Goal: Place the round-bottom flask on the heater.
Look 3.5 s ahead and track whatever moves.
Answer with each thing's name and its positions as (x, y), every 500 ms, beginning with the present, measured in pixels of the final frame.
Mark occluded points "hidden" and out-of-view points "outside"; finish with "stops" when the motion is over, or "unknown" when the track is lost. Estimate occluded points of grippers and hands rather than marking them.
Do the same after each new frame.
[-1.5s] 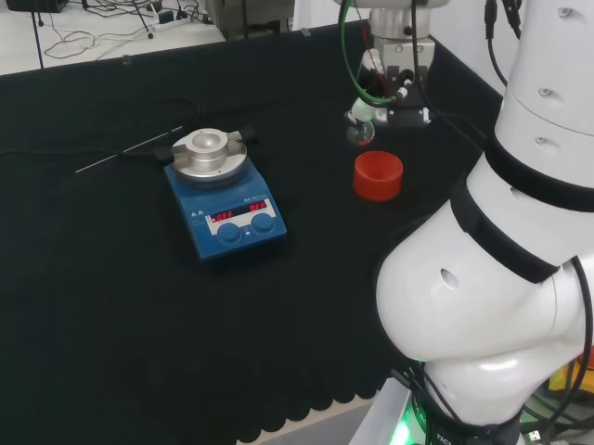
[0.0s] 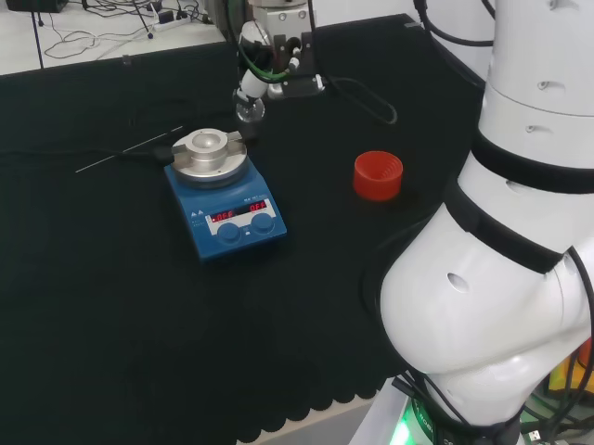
clear round-bottom glass flask: (249, 108) (230, 112) (213, 117) (209, 125) (205, 130) (203, 132) stops
robot's hand: (245, 90) (223, 96) (206, 102) (202, 109) (199, 113) (191, 116) (201, 111) (199, 100)

